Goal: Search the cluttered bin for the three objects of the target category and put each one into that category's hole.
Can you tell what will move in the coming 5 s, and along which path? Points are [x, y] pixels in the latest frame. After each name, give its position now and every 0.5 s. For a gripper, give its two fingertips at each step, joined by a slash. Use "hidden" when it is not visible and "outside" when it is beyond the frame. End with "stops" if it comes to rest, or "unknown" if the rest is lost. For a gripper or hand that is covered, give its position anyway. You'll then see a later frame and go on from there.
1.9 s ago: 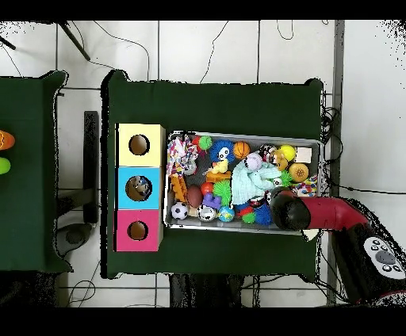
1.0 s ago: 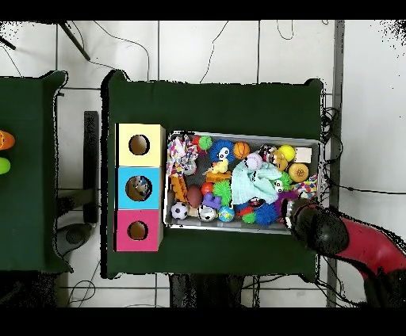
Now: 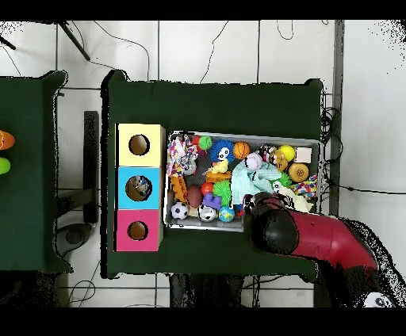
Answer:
gripper: [266, 195]/[266, 195] [249, 203]/[249, 203] [238, 206]/[238, 206] [212, 208]/[212, 208] [205, 208]/[205, 208] [206, 208]/[206, 208] [202, 202]/[202, 202] [203, 188]/[203, 188] [194, 173]/[194, 173] [185, 165]/[185, 165] [192, 161]/[192, 161]

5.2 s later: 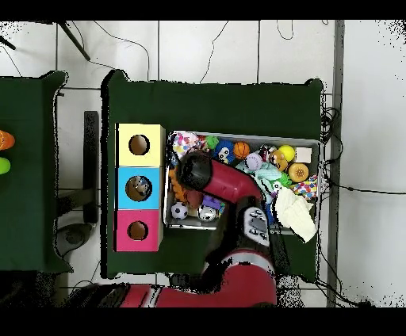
multicolored polka-dot cloth: [189, 151] [208, 170] [212, 174] stops
gripper: [206, 158]/[206, 158] [253, 176]/[253, 176] [259, 183]/[259, 183] [234, 181]/[234, 181] [250, 185]/[250, 185] [265, 187]/[265, 187] [260, 184]/[260, 184] [241, 177]/[241, 177] [238, 181]/[238, 181] [237, 182]/[237, 182] [231, 174]/[231, 174]

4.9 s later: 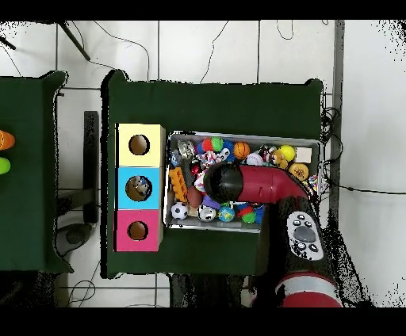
gripper: [233, 176]/[233, 176] [223, 168]/[223, 168] [225, 165]/[225, 165] [231, 163]/[231, 163] [225, 160]/[225, 160] [219, 158]/[219, 158] [213, 157]/[213, 157] [204, 159]/[204, 159] [199, 163]/[199, 163] [201, 164]/[201, 164] [198, 161]/[198, 161]

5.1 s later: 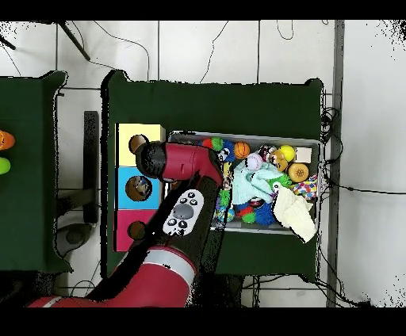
gripper: [196, 159]/[196, 159] [192, 156]/[192, 156] [189, 147]/[189, 147] [189, 141]/[189, 141] [184, 140]/[184, 140] [183, 141]/[183, 141] [184, 137]/[184, 137] [185, 132]/[185, 132] [193, 132]/[193, 132] [204, 132]/[204, 132] [195, 132]/[200, 134]

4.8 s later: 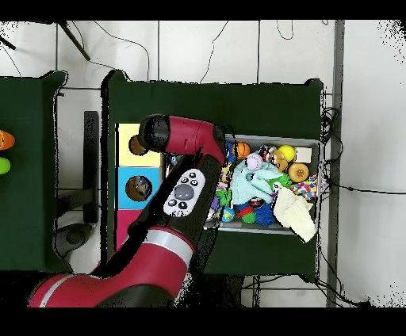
gripper: [203, 133]/[203, 133] [190, 131]/[201, 135] [186, 126]/[197, 129] [189, 126]/[200, 129] [198, 133]/[209, 137] [204, 152]/[215, 158] [201, 150]/[212, 155] [191, 143]/[201, 146] [185, 148]/[196, 152] [184, 158]/[195, 162] [183, 160]/[194, 164]

